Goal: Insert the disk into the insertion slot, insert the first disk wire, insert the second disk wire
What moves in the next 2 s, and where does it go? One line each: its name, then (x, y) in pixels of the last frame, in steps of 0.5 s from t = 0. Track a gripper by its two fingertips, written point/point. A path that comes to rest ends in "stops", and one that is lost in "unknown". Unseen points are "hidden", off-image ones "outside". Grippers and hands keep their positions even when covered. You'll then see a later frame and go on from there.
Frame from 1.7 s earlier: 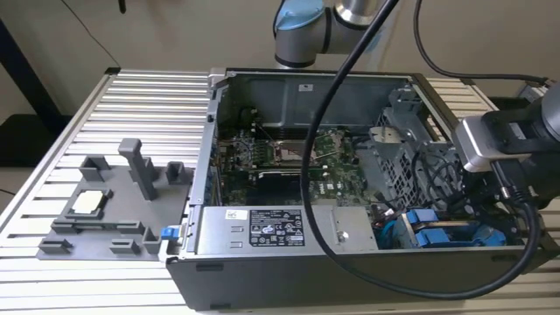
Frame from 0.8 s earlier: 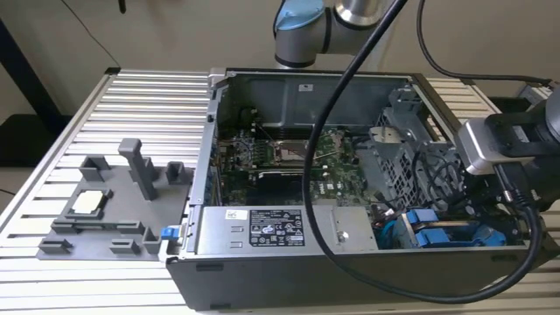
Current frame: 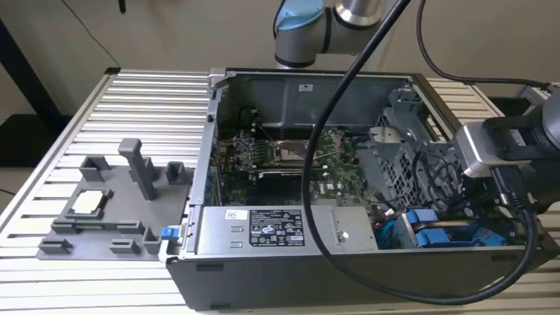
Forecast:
gripper: (459, 204)/(460, 207) (457, 203)/(460, 212) (457, 198)/(463, 212) (463, 190)/(469, 205) (469, 182)/(475, 197)

